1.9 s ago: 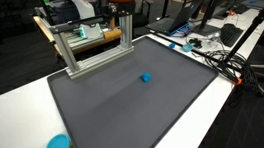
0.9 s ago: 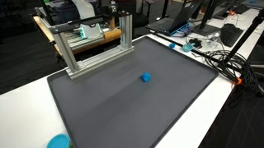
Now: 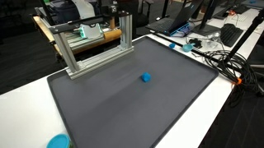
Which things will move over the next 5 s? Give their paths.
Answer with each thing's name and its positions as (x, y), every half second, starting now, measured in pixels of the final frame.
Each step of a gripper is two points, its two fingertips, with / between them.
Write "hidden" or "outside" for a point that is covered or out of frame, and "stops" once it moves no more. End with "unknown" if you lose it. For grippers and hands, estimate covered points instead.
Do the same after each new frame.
wooden dough roller: (112, 30) (112, 30) (112, 30) (112, 30) (112, 31) (112, 31) (113, 31) (114, 31) (115, 33) (117, 37) (125, 43)
gripper: outside (105, 5)/(122, 4) (106, 7)/(121, 7) (105, 10)/(121, 10) (107, 14)/(118, 13) (104, 12)/(117, 11) (108, 14)/(116, 13) (109, 13)/(117, 12) (108, 11)/(117, 11) (111, 17)/(120, 16) (118, 20)/(127, 18)

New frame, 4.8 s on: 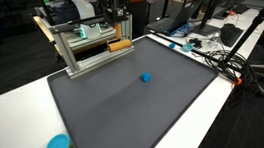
wooden dough roller: (119, 40) (134, 47) (149, 55) (147, 60) (146, 66) (147, 69) (149, 73) (153, 73) (151, 65) (149, 66) (148, 69)
gripper: (113, 19)/(121, 17) (139, 24)/(146, 21) (145, 36)/(151, 33) (143, 43)/(150, 40) (142, 50)/(149, 47) (143, 53)/(149, 49) (145, 58)/(151, 54) (148, 57)/(154, 53) (147, 47)/(153, 43) (143, 51)/(149, 48) (143, 53)/(149, 49)

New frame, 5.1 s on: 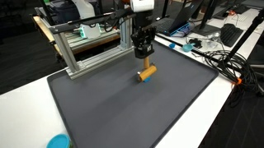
gripper: (143, 54)/(148, 51) (143, 59)/(149, 55) (144, 59)/(150, 55) (144, 49)/(150, 46) (141, 50)/(147, 47) (139, 50)/(144, 47) (141, 50)/(146, 46) (142, 49)/(148, 45) (142, 50)/(148, 47) (140, 53)/(146, 50) (141, 54)/(146, 51)

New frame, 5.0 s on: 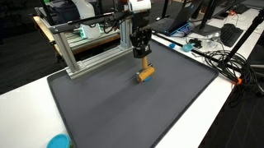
wooden dough roller: (145, 71) (146, 72) (144, 71) (143, 71) (142, 71) (141, 71) (140, 70) (135, 69) (135, 69) (139, 64) (139, 65)
blue play dough: (145, 78) (145, 78) (145, 78) (144, 77) (144, 77) (143, 76) (142, 76) (141, 76) stops
gripper: (141, 54)/(146, 51) (142, 56)/(147, 53) (141, 55)/(146, 52) (141, 55)/(145, 52) (140, 55)/(144, 52) (139, 55)/(144, 52) (138, 55)/(143, 52) (134, 56)/(139, 52) (129, 56)/(135, 52) (134, 47)/(140, 43) (134, 49)/(141, 45)

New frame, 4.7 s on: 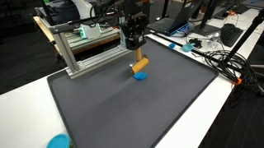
wooden dough roller: (139, 62) (139, 67) (141, 70) (143, 71) (145, 72) (148, 74) (152, 79) (154, 68) (154, 56) (147, 57) (141, 62)
gripper: (134, 45)/(140, 42) (134, 52)/(141, 48) (136, 56)/(142, 52) (140, 57)/(146, 53) (141, 58)/(148, 54) (143, 59)/(151, 56) (146, 61)/(154, 58) (149, 55)/(158, 51) (149, 31)/(154, 27) (146, 41)/(147, 36) (141, 47)/(142, 43)

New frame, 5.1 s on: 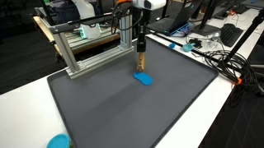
wooden dough roller: (141, 62) (144, 57) (144, 60) (146, 63) (146, 65) (144, 67) (143, 69) (144, 69) (145, 69) (142, 70) (141, 72)
gripper: (141, 47)/(142, 43) (146, 41)/(142, 37) (149, 42)/(143, 38) (151, 44)/(144, 41) (148, 50)/(142, 47) (147, 55)/(140, 52) (148, 56)/(142, 52) (150, 55)/(144, 51) (150, 56)/(145, 51) (149, 56)/(143, 52) (147, 57)/(141, 53)

